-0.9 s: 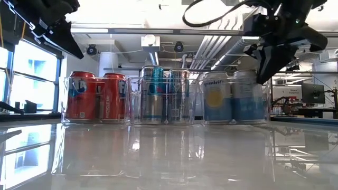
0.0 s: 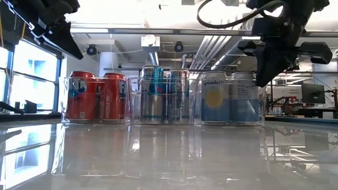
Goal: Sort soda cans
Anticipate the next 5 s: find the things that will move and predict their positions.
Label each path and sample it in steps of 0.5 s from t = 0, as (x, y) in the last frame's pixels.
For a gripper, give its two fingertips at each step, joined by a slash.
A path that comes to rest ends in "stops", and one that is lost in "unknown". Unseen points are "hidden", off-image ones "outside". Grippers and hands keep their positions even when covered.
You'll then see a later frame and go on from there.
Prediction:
robot's left gripper: (83, 58)/(83, 58) (83, 58)/(83, 58) (88, 47)/(88, 47) (83, 29)/(83, 29) (84, 26)/(84, 26) (81, 34)/(81, 34) (86, 47)/(86, 47) (87, 52)/(87, 52) (74, 38)/(74, 38) (81, 41)/(81, 41) (82, 42)/(82, 42)
robot's right gripper: (258, 87)/(257, 87) (257, 79)/(245, 76) (268, 21)/(259, 29) outside outside (306, 5)/(306, 5) (305, 17)/(305, 17) (295, 34)/(295, 34) (295, 34)/(295, 34) (280, 39)/(280, 39) (280, 39)/(280, 39)

